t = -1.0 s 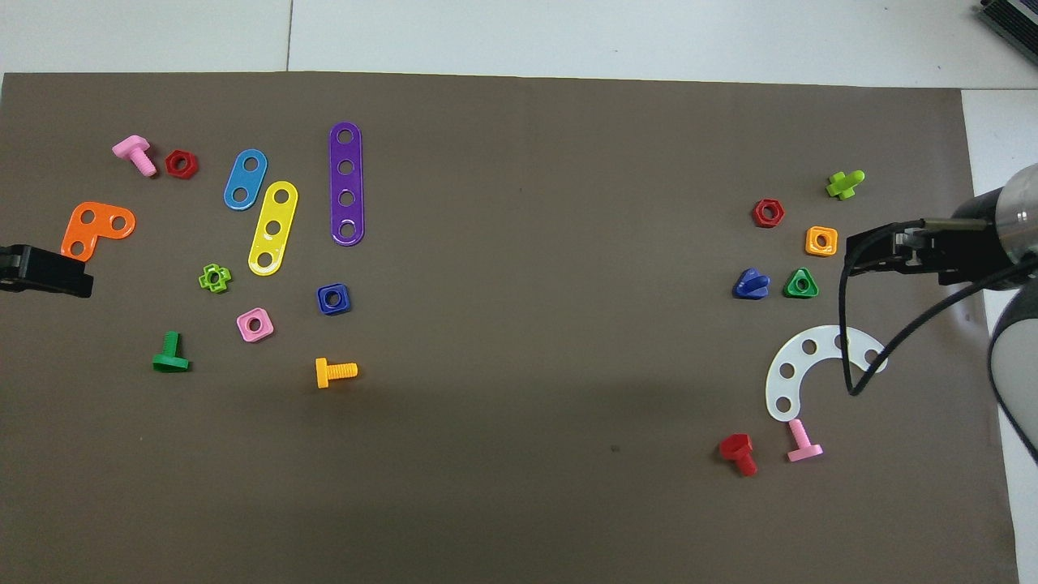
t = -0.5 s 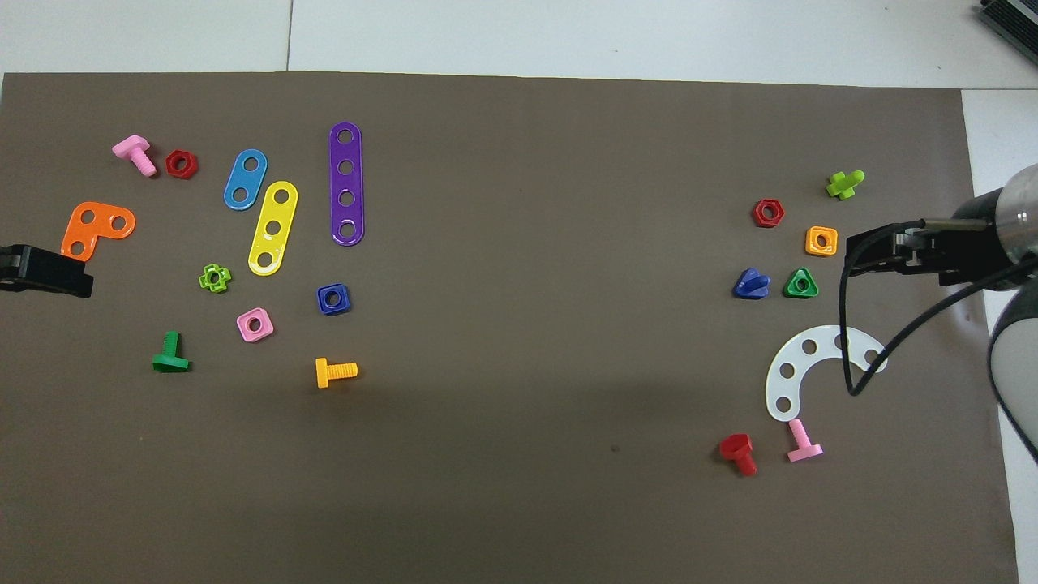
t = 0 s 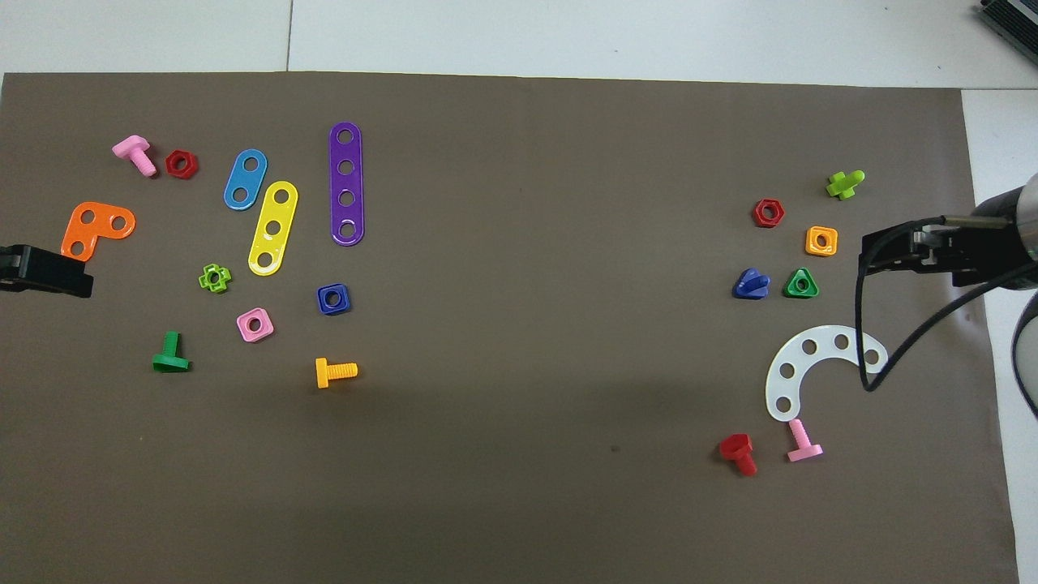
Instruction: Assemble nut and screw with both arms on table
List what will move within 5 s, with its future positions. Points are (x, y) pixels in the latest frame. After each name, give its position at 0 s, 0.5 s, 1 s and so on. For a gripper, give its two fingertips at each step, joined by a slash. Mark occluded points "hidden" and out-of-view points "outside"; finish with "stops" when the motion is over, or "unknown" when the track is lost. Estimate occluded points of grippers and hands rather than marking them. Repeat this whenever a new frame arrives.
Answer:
blue screw with triangular head: (751, 286) (751, 286) (751, 286) (751, 286) (751, 286) (749, 286) (711, 284) (620, 284) (577, 284) hidden hidden
robot's left gripper: (78, 283)/outside (78, 283)/outside (78, 283)/outside (80, 284)/outside (85, 286)/outside (124, 280)/(34, 273) (272, 254)/(203, 254) (323, 259)/(271, 267) (340, 277)/(302, 283) (347, 288)/(310, 294) (344, 295)/(317, 299)
robot's right gripper: (958, 273)/(871, 263) (887, 263)/(814, 256) (824, 258)/(765, 254) (797, 273)/(747, 271) (775, 278)/(743, 277) (759, 276)/(748, 276) (750, 267)/(738, 267) (636, 274)/(625, 271) (563, 276)/(552, 273) (525, 296)/(514, 292) (544, 305)/(516, 297)

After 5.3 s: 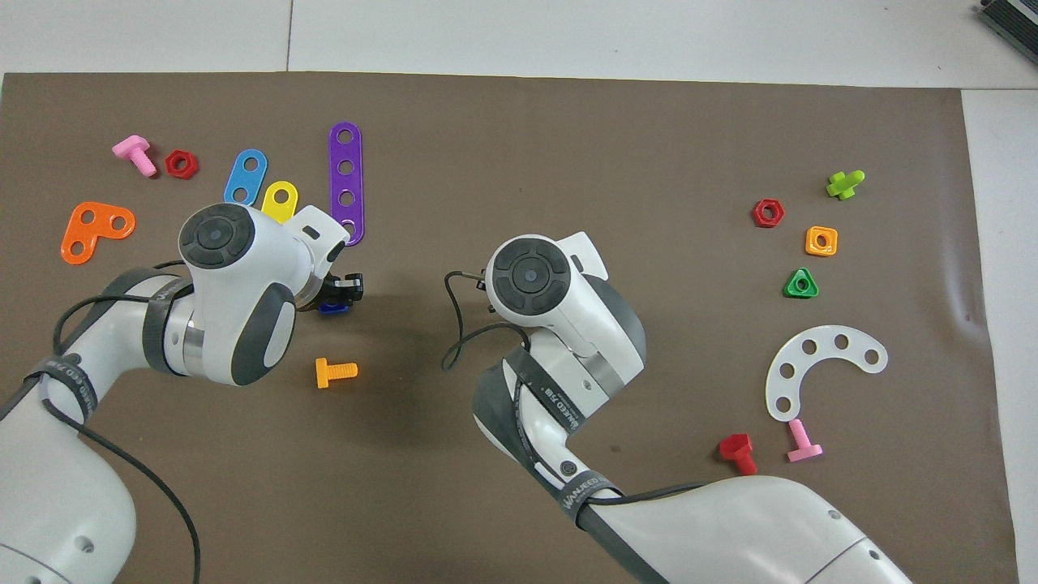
blue square nut: (332, 298) (403, 287) (516, 294) hidden hidden hidden hidden hidden hidden (522, 311) (522, 311)
robot's left gripper: (345, 295)/(318, 298) (402, 280)/(373, 284) (515, 300)/(487, 307) (532, 301)/(504, 309) (536, 293)/(508, 302) (537, 292)/(510, 301) (537, 301)/(510, 310) (535, 307)/(508, 315) (547, 301)/(494, 317) (490, 264)/(431, 278) (290, 223)/(223, 226)
robot's right gripper: (573, 291)/(524, 273) (704, 260)/(641, 237) (845, 247)/(772, 226) (936, 249)/(851, 233) (963, 269)/(874, 256) (950, 286)/(861, 274) stops

